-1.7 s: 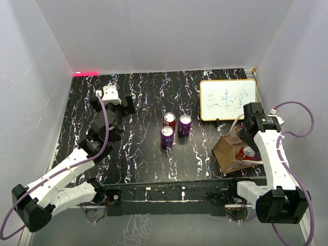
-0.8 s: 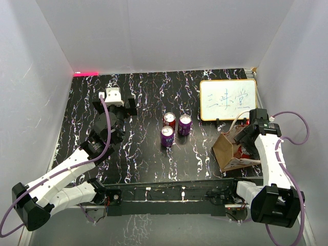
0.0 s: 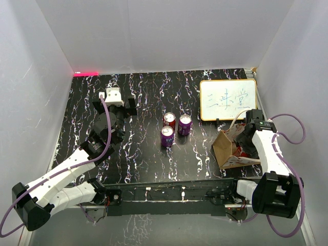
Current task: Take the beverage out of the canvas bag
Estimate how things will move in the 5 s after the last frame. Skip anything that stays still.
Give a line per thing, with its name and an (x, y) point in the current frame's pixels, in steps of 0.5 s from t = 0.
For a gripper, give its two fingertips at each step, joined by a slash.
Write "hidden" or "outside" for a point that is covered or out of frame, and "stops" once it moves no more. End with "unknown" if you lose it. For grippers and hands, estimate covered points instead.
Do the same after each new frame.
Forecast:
red cola can: (242, 152) (242, 151) (244, 144) (247, 138) (244, 130) (226, 124) (203, 130) (189, 142) (184, 140) stops
robot's left gripper: (108, 97)/(130, 96) (109, 97)/(131, 96) (111, 98)/(133, 97) (111, 98)/(133, 98) (113, 99)/(135, 98) (115, 99)/(136, 100) (118, 85)/(140, 84) (119, 86)/(141, 87) (117, 87)/(139, 88) stops
robot's right gripper: (239, 147)/(249, 158) (240, 145)/(250, 156) (245, 138)/(254, 150) (248, 130)/(258, 143) (248, 125)/(261, 136) (224, 120)/(236, 125) (204, 126)/(216, 128) (180, 144)/(194, 142) (178, 138)/(191, 136) (179, 137)/(192, 135) (176, 135)/(194, 132)

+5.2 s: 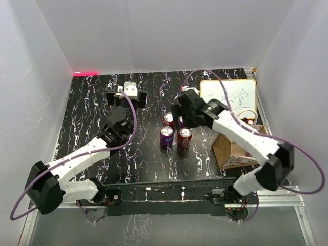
purple soda can: (255, 151) (255, 151) (255, 151) (255, 151) (255, 151) (255, 151) (254, 153) (254, 155) (253, 152) (252, 149) (248, 144)
brown canvas bag: (239, 147) (239, 147) (239, 147) (239, 147) (239, 147) (239, 147) (239, 150) (242, 153) (243, 152) stops
robot's left gripper: (116, 87)/(138, 88) (116, 88)/(138, 89) (116, 88)/(138, 89) (121, 89)/(143, 92) (122, 89)/(144, 92) stops
robot's right gripper: (176, 126)/(195, 123) (210, 102)/(233, 104) (250, 103)/(271, 114) (258, 123)/(271, 140) (253, 130)/(262, 146) (254, 138)/(262, 157) (256, 141)/(263, 160) (255, 143)/(262, 161) (257, 141)/(265, 157) (255, 140)/(263, 152) (243, 135)/(253, 145)

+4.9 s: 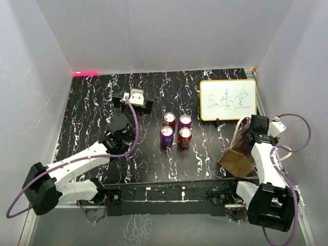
purple soda can: (250, 146) (241, 138) (244, 129) (248, 116) (233, 103) (210, 105) (183, 143) (170, 153) stops
robot's right gripper: (250, 137)/(259, 148) (238, 133)/(248, 142) (240, 126)/(251, 135) (252, 111)/(264, 121) (244, 97)/(257, 106) (213, 100)/(223, 100) (185, 138)/(195, 132) (166, 155)/(175, 146) (164, 155)/(173, 146) (163, 155)/(173, 147) (161, 156)/(174, 146)

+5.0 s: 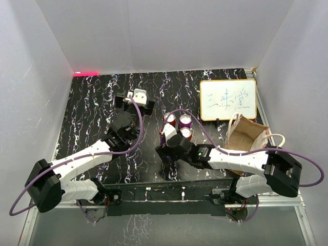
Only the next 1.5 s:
robot's left gripper: (126, 91)/(147, 95) (116, 88)/(138, 90) (97, 75)/(118, 70) (56, 66)/(84, 62)
robot's right gripper: (161, 156)/(174, 145) (173, 120)/(190, 113) (222, 77)/(244, 76) (255, 70)/(284, 70)

